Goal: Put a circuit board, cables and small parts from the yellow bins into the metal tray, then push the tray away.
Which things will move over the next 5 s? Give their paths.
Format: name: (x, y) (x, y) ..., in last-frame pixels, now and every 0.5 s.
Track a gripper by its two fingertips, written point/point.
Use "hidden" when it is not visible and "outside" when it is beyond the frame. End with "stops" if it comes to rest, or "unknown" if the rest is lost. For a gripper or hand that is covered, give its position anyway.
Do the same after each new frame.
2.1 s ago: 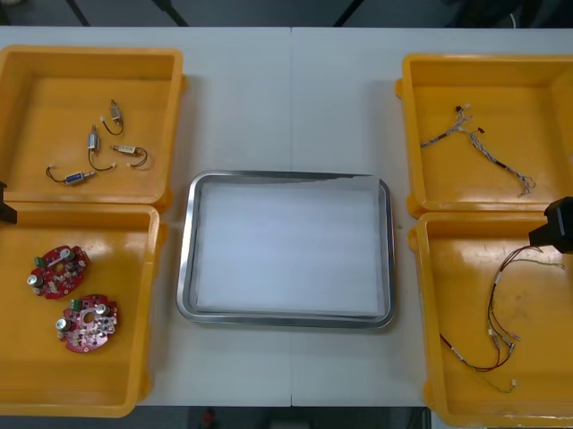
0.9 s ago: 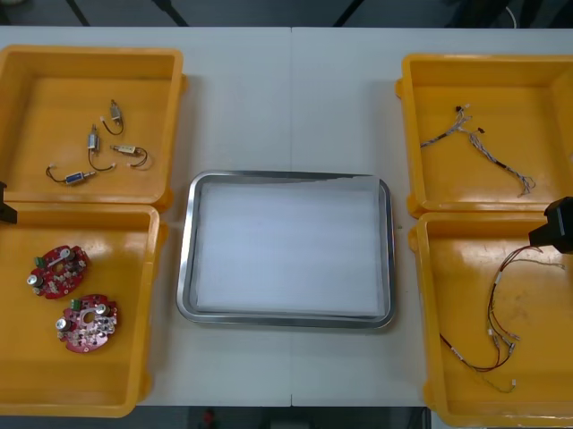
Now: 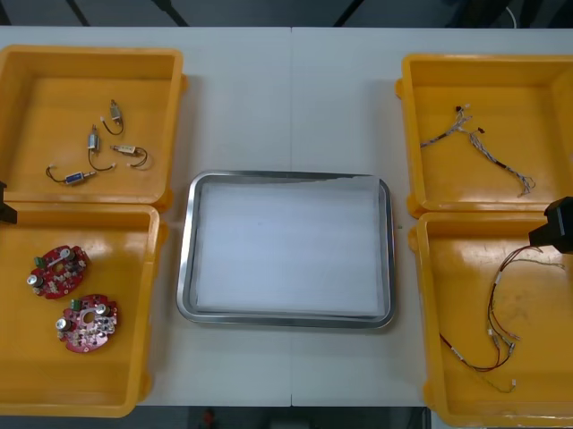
robot's left gripper: (14, 220)/outside (14, 220)/outside (14, 220)/outside (14, 220)/outside (14, 220)/outside (13, 222)/outside (14, 242)/outside (17, 256)/outside (29, 260)/outside (42, 271)/(13, 271) (39, 275)/(10, 275)
robot's right gripper: (530, 241)/(563, 244) (530, 241)/(563, 244) (530, 241)/(563, 244) (530, 242)/(563, 245) (532, 250)/(566, 258) (515, 250)/(544, 269) (486, 267)/(513, 287) (489, 275)/(517, 291) (478, 277)/(503, 294) (474, 281)/(499, 298) (484, 285)/(485, 286)

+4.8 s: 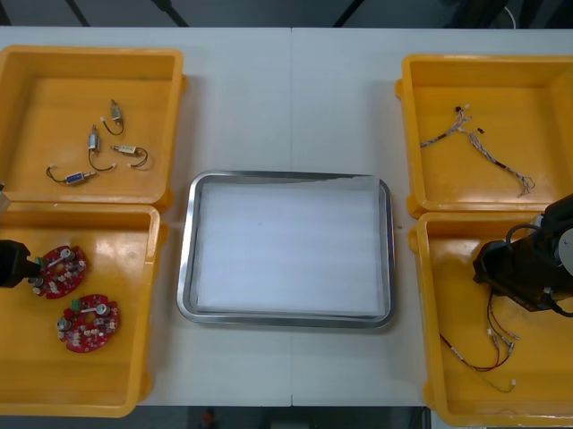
red round circuit board: (59, 272) (59, 272) (59, 272) (58, 272) (53, 273) (52, 273) (34, 275) (24, 241) (21, 223) (59, 215) (124, 213)
red, black and yellow cable: (505, 285) (500, 283) (523, 273) (532, 259) (526, 234) (510, 226) (501, 229) stops
robot's left gripper: (39, 271)/(10, 271) (38, 278)/(9, 278) (46, 282)/(18, 283) (46, 282)/(18, 282) (35, 283)/(27, 282) (35, 283)/(27, 283) (14, 284)/(5, 284) (3, 249)/outside outside (33, 202)/(23, 201) (100, 212)/(90, 212)
robot's right gripper: (478, 281)/(491, 290) (487, 290)/(488, 290) (517, 276)/(518, 277) (532, 274)/(533, 274) (521, 245)/(522, 244) (508, 238)/(509, 238) (501, 242)/(502, 242) stops

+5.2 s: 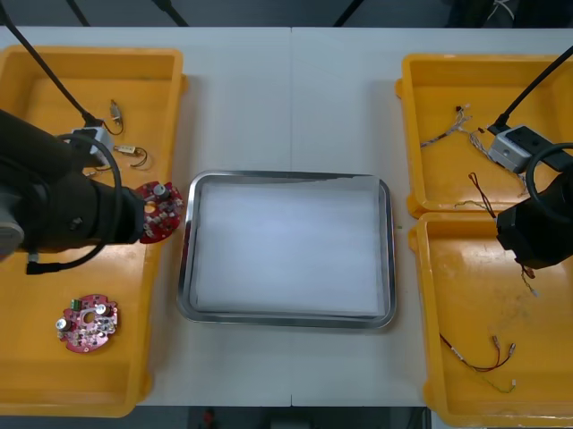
red round circuit board: (150, 213) (188, 233) (227, 253) (234, 263) (237, 271) stops
red, black and yellow cable: (501, 229) (501, 229) (501, 229) (501, 229) (501, 229) (501, 229) (502, 231) (506, 242) (449, 256) (392, 271) (358, 276)
robot's left gripper: (130, 224)/(120, 224) (180, 246)/(171, 248) (210, 265)/(201, 266) (221, 275)/(212, 276) (226, 281)/(209, 282) (226, 278)/(195, 278) (186, 233)/(152, 236) (137, 179)/(102, 189) (78, 152)/(46, 169) (63, 134)/(35, 154) (63, 126)/(40, 149)
robot's right gripper: (501, 242)/(502, 242) (501, 242)/(502, 242) (501, 242)/(502, 242) (501, 242)/(502, 242) (501, 242)/(502, 242) (501, 242)/(502, 242) (501, 242)/(502, 242) (505, 255)/(506, 255) (447, 275)/(447, 274) (383, 269)/(383, 268) (344, 276)/(344, 275)

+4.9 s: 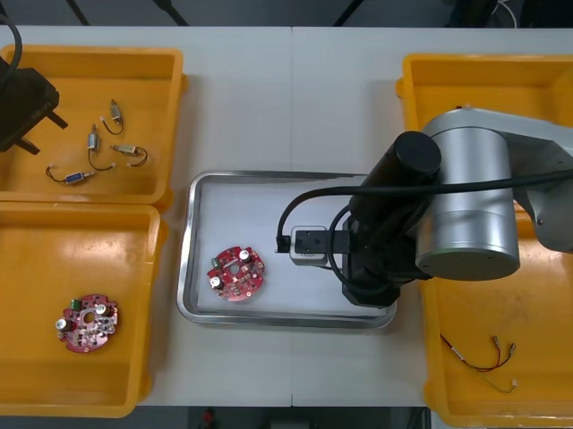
red, black and yellow cable: (362, 275) (342, 281) (329, 282) (324, 282) stops
small blue solenoid with wire: (73, 177) (73, 177) (73, 177) (73, 177) (73, 177) (73, 177) hidden hidden hidden hidden (68, 133)
robot's left gripper: (64, 129)/(40, 151) (62, 129)/(43, 152) (64, 141)/(58, 167) (80, 153)/(73, 177) (90, 164)/(82, 187) (89, 168)/(82, 191) (89, 170)/(83, 191) (86, 177)/(84, 184) (82, 171)/(77, 178) (69, 144)/(60, 150) (78, 134)/(68, 139)
robot's right gripper: (348, 272)/(348, 272) (339, 284)/(339, 283) (333, 295)/(333, 274) (327, 302)/(325, 270) (354, 256)/(359, 224) (399, 211)/(417, 187) (431, 173)/(460, 161) (489, 158)/(521, 155) (517, 149)/(546, 146) (525, 138)/(550, 132) (518, 154)/(538, 138)

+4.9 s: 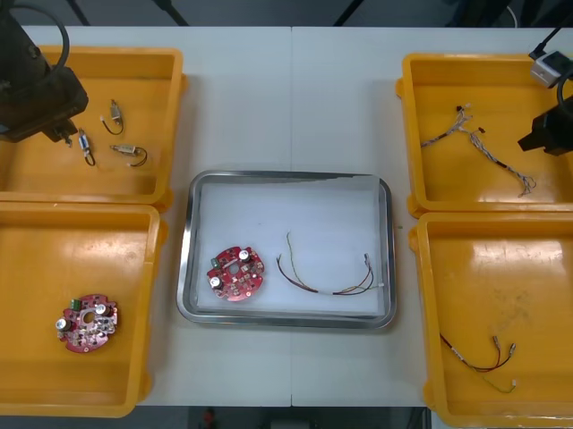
grey twisted cable: (498, 161) (498, 161) (498, 161) (498, 161) (497, 160) (499, 157) (514, 150) (527, 142) (530, 134) (507, 138) (466, 150)
small blue solenoid with wire: (64, 131) (94, 141) (145, 159) (181, 181) hidden hidden hidden hidden (223, 211) stops
robot's left gripper: (72, 133)/(62, 138) (103, 137)/(93, 142) (155, 159)/(144, 163) (195, 180)/(185, 183) (215, 194)/(206, 197) (228, 210)/(219, 212) (229, 218)/(220, 220) (238, 217)/(215, 222) (225, 210)/(194, 215) (151, 146)/(118, 156) (105, 102)/(72, 112)
robot's right gripper: (519, 146)/(541, 133) (511, 181)/(528, 164) (513, 179)/(531, 164) (496, 180)/(514, 165) (501, 173)/(502, 172) (499, 171)/(500, 171) (512, 161)/(512, 161) (534, 151)/(534, 150) (532, 147)/(532, 146) (527, 145)/(528, 145) (473, 159)/(474, 158)

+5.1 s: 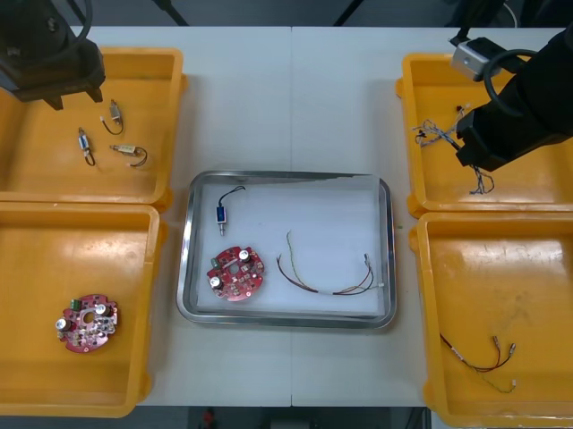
grey twisted cable: (457, 152) (412, 180) (367, 208) (352, 207) (339, 223) (334, 228) stops
small silver solenoid with wire: (85, 146) (85, 146) (85, 146) (85, 146) (85, 146) (85, 146) (85, 146) (81, 148) (79, 147) (72, 142) (66, 122)
robot's left gripper: (99, 101)/(65, 108) (71, 96)/(40, 107) (64, 102)/(36, 114) (74, 106)/(48, 118) (86, 129)/(62, 140) (97, 134)/(73, 146) (101, 142)/(77, 153) (95, 151)/(85, 156) (93, 151)/(85, 154) (84, 151)/(75, 154) (85, 127)/(75, 130)
robot's right gripper: (461, 161)/(462, 161) (402, 193)/(403, 193) (371, 214)/(372, 214) (355, 210)/(355, 210) (338, 230)/(338, 229) (335, 242)/(345, 217) (337, 236)/(349, 212) (377, 210)/(400, 192) (449, 193)/(480, 187) (501, 196)/(536, 200) (534, 217)/(570, 225)

